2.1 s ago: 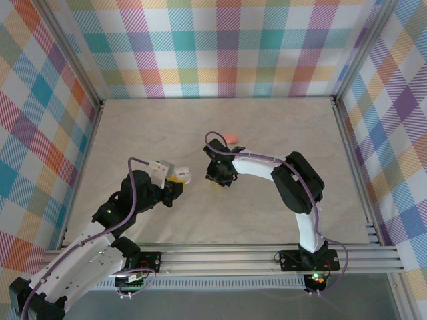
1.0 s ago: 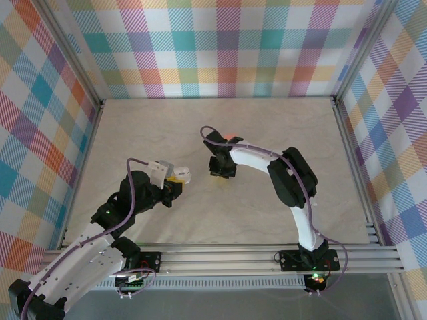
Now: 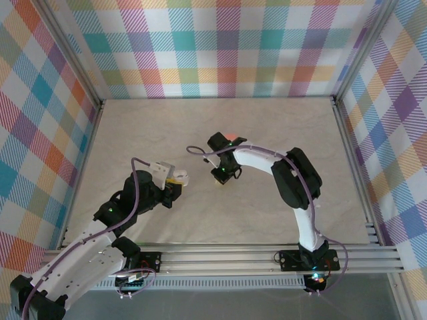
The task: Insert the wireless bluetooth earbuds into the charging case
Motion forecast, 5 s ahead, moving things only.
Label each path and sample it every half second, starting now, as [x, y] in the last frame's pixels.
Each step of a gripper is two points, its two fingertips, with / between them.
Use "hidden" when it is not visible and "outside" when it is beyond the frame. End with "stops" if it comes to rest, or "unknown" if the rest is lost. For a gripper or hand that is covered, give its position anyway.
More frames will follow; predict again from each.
white charging case: [180, 177] [182, 179] [182, 180] [184, 178] [188, 177] [189, 176] [189, 176] [189, 175] [189, 175] [195, 175] [202, 164]
white earbud: [218, 181] [220, 185] [222, 189] [222, 190] [222, 190] [222, 190] [222, 190] [223, 189] [223, 188] hidden [213, 154]
robot's left gripper: [178, 182]/[181, 184] [180, 183]/[183, 184] [179, 184]/[182, 185] [181, 182]/[184, 184] [187, 181]/[189, 182] [188, 180]/[190, 182] [188, 180]/[190, 182] [187, 180]/[190, 181] [187, 179]/[189, 181] [192, 179]/[194, 182] [201, 167]/[203, 170]
robot's right gripper: [220, 179]/[221, 178] [222, 183]/[224, 181] [224, 192]/[228, 182] [226, 172]/[237, 168] [223, 187]/[234, 190] [220, 183]/[229, 186] [220, 186]/[227, 189] [222, 187]/[227, 189] [223, 184]/[227, 185] [228, 158]/[231, 158] [221, 147]/[222, 147]

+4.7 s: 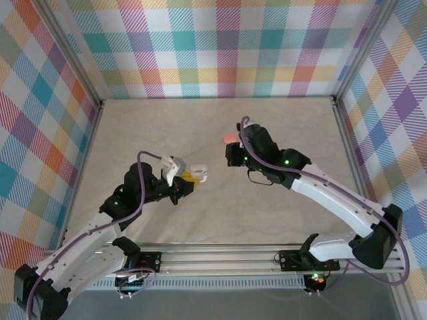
white charging case: [198, 173] [205, 157] [204, 155] [203, 152] [203, 150] [202, 150] [202, 151] [202, 152] [202, 152] [204, 155] [207, 158]
white earbud: hidden [213, 154] [210, 151] [206, 149] [204, 147] hidden hidden hidden hidden hidden hidden
robot's left gripper: [195, 177]/[197, 179] [203, 162]/[205, 164] [202, 155]/[204, 157] [202, 155]/[204, 157] [202, 155]/[205, 157] [201, 156]/[204, 158] [201, 156]/[203, 159] [201, 158]/[204, 160] [201, 158]/[204, 160] [202, 158]/[204, 160] [207, 164]/[208, 167]
robot's right gripper: [228, 149]/[230, 149] [217, 148]/[218, 147] [210, 142]/[210, 142] [206, 144]/[207, 144] [204, 147]/[204, 146] [204, 151]/[206, 150] [201, 151]/[204, 150] [199, 150]/[202, 149] [199, 152]/[201, 151] [199, 155]/[205, 153] [211, 133]/[220, 130]

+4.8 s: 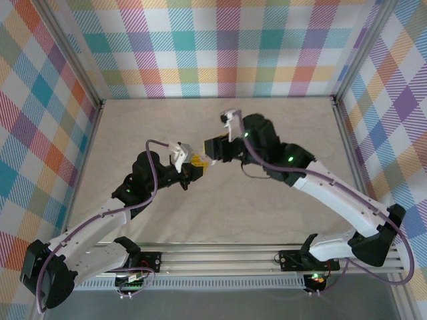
white charging case: [206, 157] [208, 160] [210, 163] [212, 164] [210, 160] [214, 159] [226, 161] [233, 163] stops
robot's left gripper: [205, 161]/[207, 164] [208, 166]/[209, 169] [209, 167]/[210, 170] [209, 166]/[210, 169] [207, 161]/[208, 163] [209, 162]/[211, 163] [229, 163]/[231, 163] [227, 166]/[234, 166] [213, 150]/[226, 153] [143, 138]/[169, 141] [129, 168]/[152, 165]
robot's right gripper: [205, 143]/[213, 140] [208, 146]/[215, 144] [203, 153]/[209, 152] [205, 153]/[211, 152] [204, 158]/[209, 157] [237, 155]/[246, 157] [260, 164]/[274, 166] [268, 160]/[285, 164] [283, 145]/[308, 147] [290, 157]/[314, 160] [283, 157]/[305, 158]

